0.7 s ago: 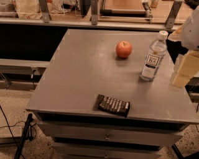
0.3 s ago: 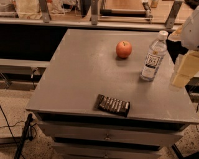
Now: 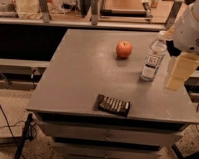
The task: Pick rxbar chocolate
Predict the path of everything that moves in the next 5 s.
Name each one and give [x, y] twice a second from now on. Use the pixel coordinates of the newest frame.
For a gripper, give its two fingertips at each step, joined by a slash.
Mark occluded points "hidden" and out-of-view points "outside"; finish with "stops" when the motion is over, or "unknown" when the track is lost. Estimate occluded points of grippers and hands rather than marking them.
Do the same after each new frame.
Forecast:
robot gripper: [169, 92]/[162, 38] [157, 97]/[150, 38] [143, 98]/[144, 42] [132, 95]/[137, 43] [128, 95]/[135, 45] [124, 100]/[132, 49] [116, 112]/[124, 60] [114, 119]/[121, 67] [115, 122]/[122, 71] [115, 125]/[123, 75] [113, 130]/[121, 80]

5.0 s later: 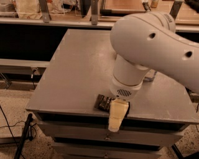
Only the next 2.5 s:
black chocolate RXBAR: [113, 106] [113, 106] [113, 105] [113, 105] [113, 104] [113, 101]
robot gripper: [113, 130]/[121, 80] [112, 129]/[120, 82] [113, 124]/[119, 89] [114, 116]/[118, 98] [114, 112]/[118, 99] [115, 109]/[118, 97]

